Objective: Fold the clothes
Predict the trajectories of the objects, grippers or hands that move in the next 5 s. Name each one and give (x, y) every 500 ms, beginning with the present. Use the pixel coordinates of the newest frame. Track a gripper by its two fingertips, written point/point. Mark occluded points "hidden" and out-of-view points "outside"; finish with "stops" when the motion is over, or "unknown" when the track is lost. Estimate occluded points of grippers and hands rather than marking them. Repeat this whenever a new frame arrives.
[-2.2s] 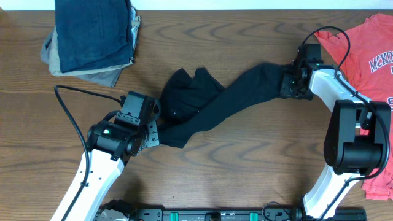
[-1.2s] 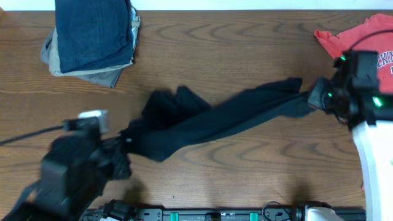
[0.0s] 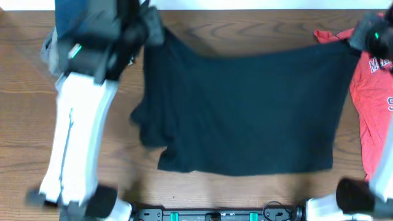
black t-shirt: (241, 109) (240, 104) (238, 98) stops
robot's left gripper: (149, 17)/(150, 16) (130, 29)/(157, 23) (116, 53)/(151, 47) (99, 95)/(138, 88) (123, 127)/(155, 121) (150, 129)/(175, 125) (164, 133)/(182, 132) (170, 133)/(171, 133) (170, 90)/(180, 90) (162, 108)/(188, 107) (166, 125)/(176, 124)
robot's right gripper: (366, 31)/(366, 31) (331, 38)/(361, 51) (323, 51)/(354, 66) (315, 62)/(351, 77) (303, 72)/(340, 84) (294, 80)/(329, 90) (290, 86)/(324, 96) (288, 91)/(321, 101) (279, 106)/(310, 116) stops

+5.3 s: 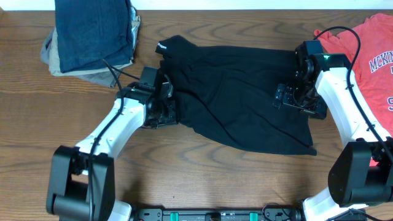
black t-shirt: (238, 96) (239, 95) (240, 94) (240, 94) (240, 94) (240, 94) (240, 94) (237, 95) (228, 99) (223, 105) (217, 110)
robot's left gripper: (168, 119)/(179, 118) (179, 99)/(180, 99) (182, 86)/(183, 86) (165, 94)/(185, 92) (157, 108)/(179, 106) (159, 114)/(179, 111) (168, 108)/(172, 108) (163, 117)/(164, 117) (153, 137)/(154, 137) (147, 146)/(148, 146) (142, 148)/(143, 148)
robot's right gripper: (278, 106)/(309, 116) (278, 107)/(309, 116) (278, 107)/(309, 117) (278, 108)/(308, 117) (277, 108)/(307, 117) (270, 108)/(301, 116) (270, 108)/(301, 116) (270, 108)/(301, 116) (276, 114)/(307, 123) (305, 119)/(335, 137) (290, 139)/(317, 156)

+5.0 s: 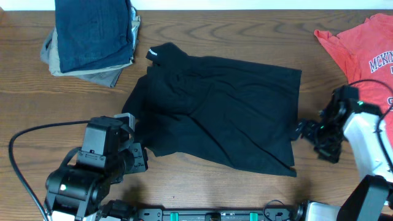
black t-shirt: (217, 110) (217, 110) (217, 110) (217, 110) (216, 112) (214, 116) (213, 120) (216, 117) (226, 104) (236, 91) (237, 87)
robot's left gripper: (142, 148)/(143, 148) (143, 144)/(144, 144) (144, 144)/(144, 144) (144, 144)/(144, 144) (144, 144)/(144, 144) (134, 157)/(135, 157) (131, 155)/(132, 155) (132, 104)/(133, 104) outside (135, 38)/(136, 38) (155, 103)/(156, 103)
robot's right gripper: (290, 139)/(317, 156) (274, 156)/(301, 170) (270, 166)/(297, 182) (273, 172)/(289, 182) (281, 176)/(281, 176) (295, 149)/(295, 149) (324, 123)/(324, 123) (334, 93)/(334, 93) (362, 21)/(362, 21) (374, 54)/(374, 54) (327, 101)/(327, 101)

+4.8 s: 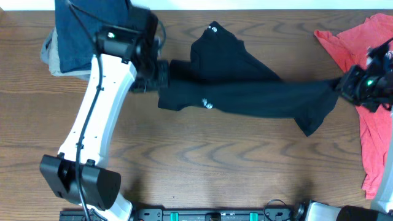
black t-shirt: (243, 83) (229, 94) (220, 108) (221, 114) (222, 118) (220, 120) (214, 123) stops
robot's left gripper: (157, 89)/(158, 89) (146, 113)/(146, 113) (135, 126)/(136, 126) (133, 126)/(134, 126) (132, 128)/(133, 128) (133, 142)/(134, 142) (125, 136)/(146, 135) (153, 96)/(158, 95) (171, 91)/(172, 91) (176, 84)/(176, 84) (177, 79)/(178, 79)
robot's right gripper: (334, 89)/(334, 89) (327, 113)/(327, 113) (309, 149)/(309, 149) (293, 172)/(293, 172) (296, 159)/(296, 159) (297, 155)/(298, 156) (280, 142)/(304, 153) (284, 127)/(289, 130) (281, 127)/(281, 127) (276, 128)/(276, 128) (274, 122)/(274, 122)

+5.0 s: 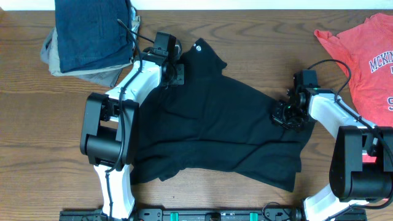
black t-shirt: (214, 123) (211, 115) (207, 107) (198, 99) stops
robot's left gripper: (177, 79)/(178, 79) (180, 73)/(181, 73) (174, 63)/(174, 62) (138, 59)/(138, 59) (138, 60)/(143, 59) (118, 68)/(147, 58) (104, 121)/(138, 109) (121, 164)/(152, 153) (134, 165)/(158, 155) (140, 168)/(158, 159) (148, 166)/(149, 166)
robot's right gripper: (274, 122)/(274, 122) (274, 109)/(275, 109) (280, 97)/(280, 97) (283, 80)/(284, 81) (281, 56)/(290, 60) (278, 52)/(305, 64) (284, 63)/(316, 76) (272, 78)/(304, 87) (272, 81)/(303, 91) (271, 79)/(303, 87) (273, 77)/(305, 85)

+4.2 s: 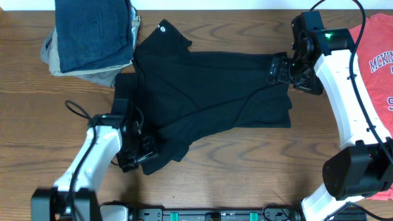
black t-shirt: (198, 96) (198, 96) (198, 96) (198, 96) (198, 96) (198, 96) (198, 96) (198, 96) (198, 97) (198, 99) (195, 106)
robot's left gripper: (139, 165)/(158, 157) (146, 164)/(152, 162) (147, 163)/(147, 162) (145, 161)/(146, 161) (145, 161)/(146, 161) (145, 161)/(146, 161) (145, 161)/(146, 161) (145, 160)/(146, 160) (145, 163)/(146, 162) (142, 166)/(143, 166) (141, 175)/(141, 175)
robot's right gripper: (271, 81)/(303, 90) (271, 78)/(302, 87) (275, 78)/(306, 87) (270, 75)/(296, 82) (267, 76)/(286, 80) (268, 79)/(288, 82) (272, 85)/(284, 87) (275, 88)/(281, 89) (289, 91)/(289, 91) (291, 103)/(291, 103) (285, 129)/(285, 129)

